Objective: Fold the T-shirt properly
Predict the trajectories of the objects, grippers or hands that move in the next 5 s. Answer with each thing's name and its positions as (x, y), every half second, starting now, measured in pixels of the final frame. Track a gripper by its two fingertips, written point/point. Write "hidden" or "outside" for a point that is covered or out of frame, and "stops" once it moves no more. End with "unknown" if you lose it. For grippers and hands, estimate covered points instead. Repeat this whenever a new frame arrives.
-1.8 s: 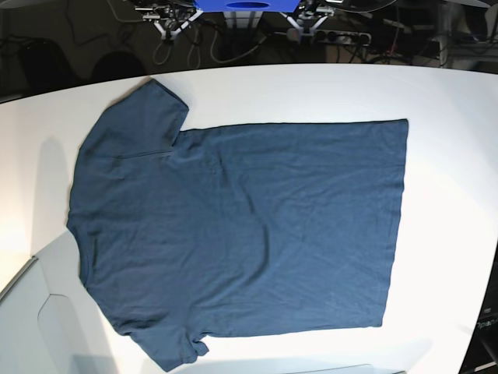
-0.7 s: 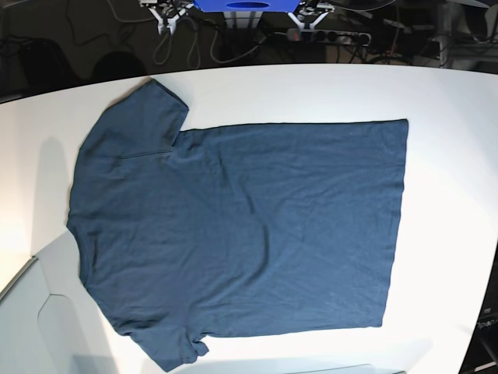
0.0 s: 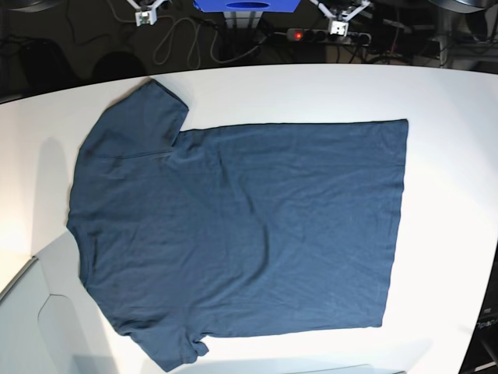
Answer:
robot's left gripper: (334, 18)/(334, 18) (335, 36)/(335, 36) (369, 74)/(354, 71) (425, 111)/(406, 115) (420, 111)/(403, 116) (423, 118)/(407, 124) (417, 124)/(412, 126) (414, 125)/(413, 126) (414, 125)/(413, 125) (414, 125)/(413, 125) (415, 120)/(414, 121)
robot's right gripper: (154, 15)/(154, 15) (116, 64)/(116, 64) (135, 84)/(121, 87) (153, 92)/(124, 101) (151, 95)/(122, 104) (150, 98)/(122, 107) (150, 96)/(121, 105) (149, 107)/(120, 115) (149, 97)/(121, 105) (149, 96)/(125, 103) (128, 102)/(126, 103)

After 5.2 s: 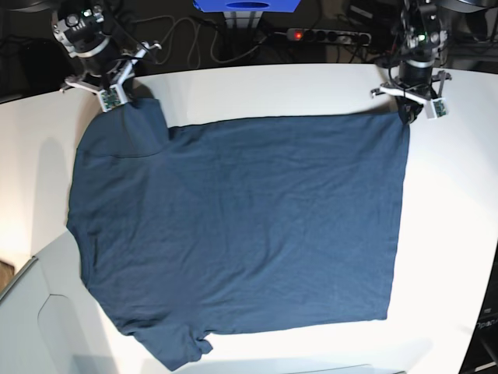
dark blue T-shirt: (233, 225) (235, 212) (237, 206) (238, 213) (240, 231) (242, 233) (243, 238) stops
robot's left gripper: (417, 117)/(415, 118) (424, 103)/(423, 103) (429, 89)/(428, 90) (436, 138)/(435, 139) (426, 162)/(425, 163) (428, 175)/(427, 176) (435, 207)/(434, 208) stops
robot's right gripper: (120, 108)/(118, 109) (109, 90)/(108, 91) (106, 82)/(105, 82) (100, 151)/(98, 151) (105, 202)/(104, 202) (114, 235)/(113, 235) (111, 240)/(110, 241) (125, 249)/(124, 250) (137, 252)/(135, 252) (140, 262)/(139, 263) (141, 262)/(140, 263)

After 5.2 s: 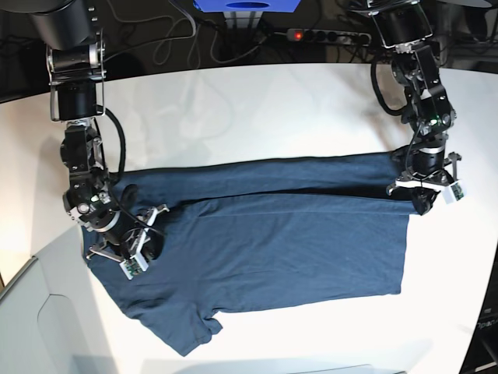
robot's left gripper: (433, 210)/(432, 211) (433, 211)/(432, 212) (436, 212)/(427, 217) (440, 186)/(416, 199) (426, 162)/(403, 176) (414, 158)/(405, 163) (409, 158)/(408, 159) (410, 158)/(409, 158) (425, 181)/(424, 181) (440, 193)/(439, 193) (442, 187)/(441, 187)
robot's right gripper: (144, 263)/(142, 263) (144, 264)/(139, 267) (147, 261)/(129, 270) (125, 254)/(107, 261) (94, 237)/(75, 241) (71, 210)/(52, 212) (74, 199)/(57, 200) (66, 193)/(64, 193) (55, 214)/(54, 215) (50, 236)/(48, 236) (55, 251)/(54, 251)

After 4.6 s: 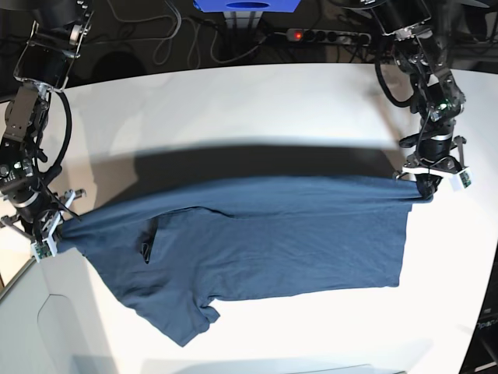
dark blue T-shirt: (236, 245) (241, 249) (239, 236) (236, 222) (237, 208) (237, 193) (236, 176) (236, 170) stops
robot's left gripper: (439, 192)/(438, 192) (445, 191)/(444, 192) (445, 190)/(444, 190) (430, 152)/(429, 153) (432, 136)/(431, 137) (422, 100)/(421, 101) (423, 96)/(422, 96) (425, 88)/(424, 89) (422, 82)/(421, 82) (428, 77)/(414, 86) (435, 84)/(420, 93)
robot's right gripper: (51, 242)/(49, 242) (53, 259)/(51, 259) (46, 245)/(44, 245) (52, 209)/(51, 209) (46, 203)/(44, 203) (47, 166)/(45, 167) (58, 114)/(57, 114) (58, 112)/(56, 112) (57, 112)/(56, 112) (51, 122)/(23, 126) (93, 156)/(72, 162)

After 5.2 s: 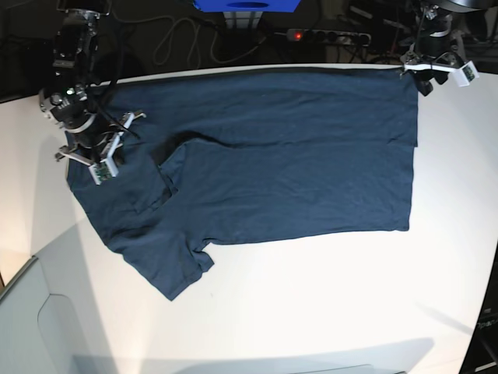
robot's left gripper: (448, 80)/(434, 89) (457, 84)/(443, 94) (472, 105)/(460, 117) (468, 204)/(445, 219) (453, 221)/(430, 237) (429, 220)/(404, 230) (424, 221)/(411, 227) (417, 225)/(417, 225) (421, 237)/(420, 237) (419, 225)/(418, 225) (418, 220)/(418, 220)
robot's right gripper: (112, 170)/(111, 170) (178, 173)/(177, 174) (147, 217)/(146, 218) (111, 253)/(102, 256) (111, 248)/(92, 255) (112, 248)/(93, 255) (108, 253)/(89, 260) (111, 272)/(93, 276) (133, 281)/(117, 282) (123, 272)/(107, 272) (126, 251)/(110, 253)

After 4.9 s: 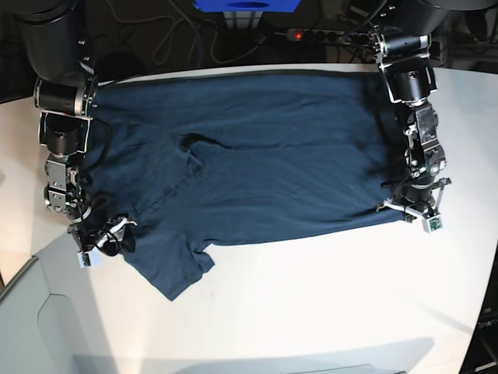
dark blue T-shirt: (236, 167) (236, 167) (236, 167) (236, 159) (234, 146) (233, 144) stops
robot's left gripper: (418, 220)/(418, 220) (418, 216)/(417, 216) (423, 224)/(422, 224) (426, 222)/(425, 222) (416, 202)/(416, 202) (417, 183)/(416, 183) (429, 191)/(415, 195) (428, 190)/(415, 195) (425, 193)/(411, 198) (419, 196)/(419, 196) (424, 200)/(424, 200)
robot's right gripper: (124, 252)/(108, 254) (115, 251)/(114, 251) (115, 258)/(114, 259) (94, 245)/(93, 245) (90, 212)/(89, 213) (92, 203)/(91, 203) (96, 212)/(72, 219) (100, 215)/(76, 223) (100, 216)/(76, 223) (99, 218)/(74, 226) (98, 250)/(73, 258)

